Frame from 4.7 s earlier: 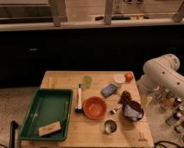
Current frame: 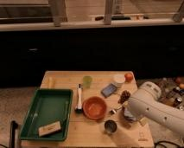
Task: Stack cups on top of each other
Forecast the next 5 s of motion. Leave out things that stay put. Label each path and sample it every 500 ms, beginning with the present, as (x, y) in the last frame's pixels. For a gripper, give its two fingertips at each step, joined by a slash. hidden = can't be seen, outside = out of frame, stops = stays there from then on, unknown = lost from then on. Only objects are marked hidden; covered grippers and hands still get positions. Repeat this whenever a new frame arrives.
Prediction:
robot's right gripper: (143, 124)/(125, 107) (142, 127)/(123, 110) (139, 129)/(121, 114) (134, 128)/(115, 114) (129, 129)/(110, 116) (125, 131)/(104, 120) (121, 131)/(100, 123) (119, 132)/(98, 126) (117, 132)/(102, 128) (111, 128)/(109, 128) (111, 127)/(109, 126)

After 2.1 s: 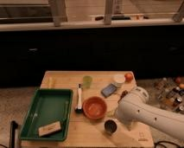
metal cup: (110, 127) (110, 127) (110, 127) (110, 127) (110, 127) (110, 126) (111, 125) (112, 122) (113, 119) (114, 117) (115, 114)
robot's right gripper: (129, 129)/(109, 117) (123, 131)/(103, 121) (120, 131)/(99, 123) (119, 133)/(98, 126) (116, 131)/(104, 128) (111, 128)/(109, 128) (111, 126)/(109, 126) (111, 123)/(110, 122) (112, 115)/(110, 115) (111, 109)/(110, 108) (113, 108)/(112, 108)

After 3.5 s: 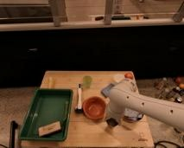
metal cup: (112, 122) (113, 119) (114, 117) (115, 114) (116, 111) (117, 109) (118, 106) (119, 103) (120, 101) (121, 98) (122, 97)
robot's right gripper: (111, 123)/(110, 122) (112, 115)/(110, 115) (111, 109)/(110, 108) (113, 108)/(112, 108) (118, 108)/(115, 107) (122, 106)/(117, 104) (120, 101)/(118, 100) (120, 99)/(118, 98) (120, 98)/(118, 97) (120, 97)/(119, 96) (121, 96)/(120, 96)

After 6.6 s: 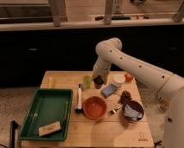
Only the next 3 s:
metal cup: (99, 82) (95, 79) (90, 75) (88, 74) stops
robot's right gripper: (98, 83)/(96, 83) (94, 80)/(93, 79) (90, 77)/(89, 77) (87, 76)/(85, 75) stops

